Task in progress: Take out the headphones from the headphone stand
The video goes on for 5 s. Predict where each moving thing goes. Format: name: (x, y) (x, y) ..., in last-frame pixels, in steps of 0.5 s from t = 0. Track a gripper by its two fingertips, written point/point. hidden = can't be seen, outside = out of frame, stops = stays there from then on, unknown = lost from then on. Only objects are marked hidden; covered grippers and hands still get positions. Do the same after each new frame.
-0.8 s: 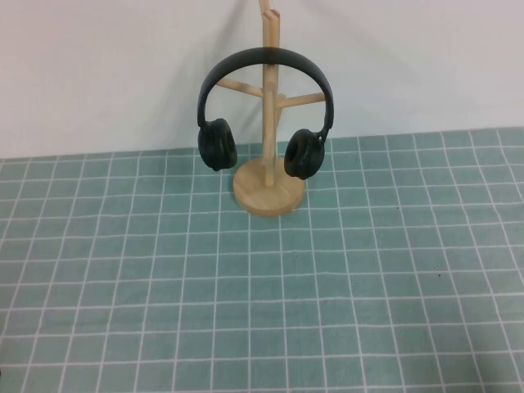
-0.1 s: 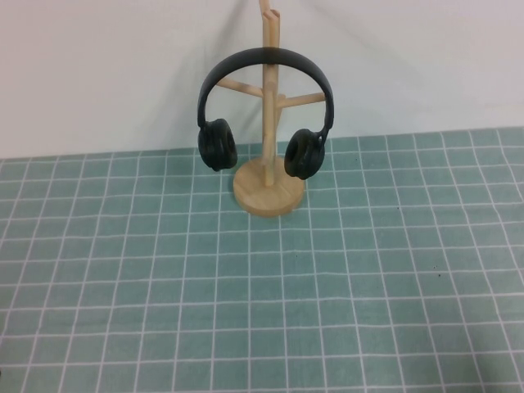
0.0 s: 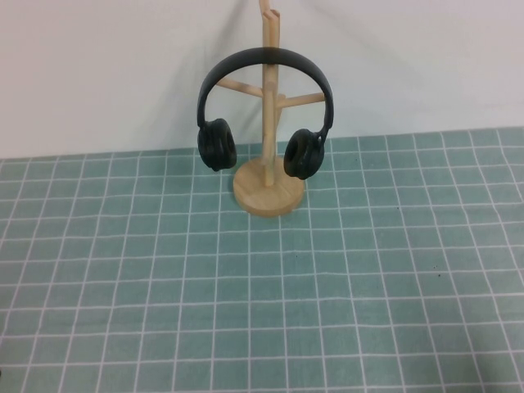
black headphones: (265, 113) (267, 113) (268, 113) (268, 113) (268, 113) (267, 113) (267, 113) (266, 114) (264, 116) (267, 125) (293, 190)
robot's left gripper: outside outside outside outside (34, 188)/(34, 188) (170, 72)/(194, 99) (208, 65)/(233, 103) (221, 40)/(245, 73) (235, 43)/(246, 58) (239, 35)/(242, 39) (260, 112)/(263, 116)

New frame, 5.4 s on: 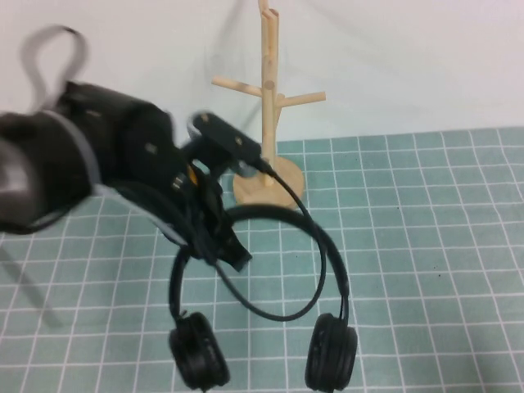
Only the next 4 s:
black headphones: (263, 299) (261, 316) (260, 330) stops
robot's left gripper: (216, 244)/(219, 246) (219, 284)/(222, 286) (208, 280)/(225, 292) (194, 231)/(206, 240) (153, 288)/(153, 288) (152, 282)/(152, 283) (68, 266)/(69, 266) outside outside

